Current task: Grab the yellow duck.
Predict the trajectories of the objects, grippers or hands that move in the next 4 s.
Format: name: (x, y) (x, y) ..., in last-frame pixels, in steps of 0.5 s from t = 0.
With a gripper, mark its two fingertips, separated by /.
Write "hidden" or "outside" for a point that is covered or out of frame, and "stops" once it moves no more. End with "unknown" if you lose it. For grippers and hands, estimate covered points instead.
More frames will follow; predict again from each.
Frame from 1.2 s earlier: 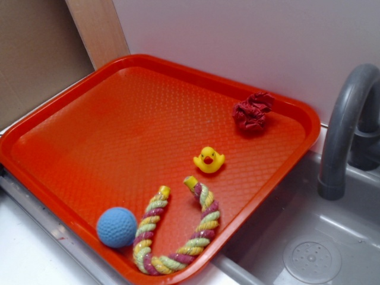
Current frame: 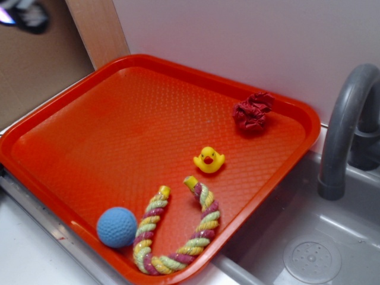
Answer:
robot's right gripper: (7, 16)/(30, 21) (109, 55)/(139, 63) (167, 103)/(199, 118) (195, 139)/(227, 163) (190, 155)/(221, 182) (194, 163)/(216, 179) (185, 156)/(206, 172) (99, 74)/(122, 81) outside/(22, 22)

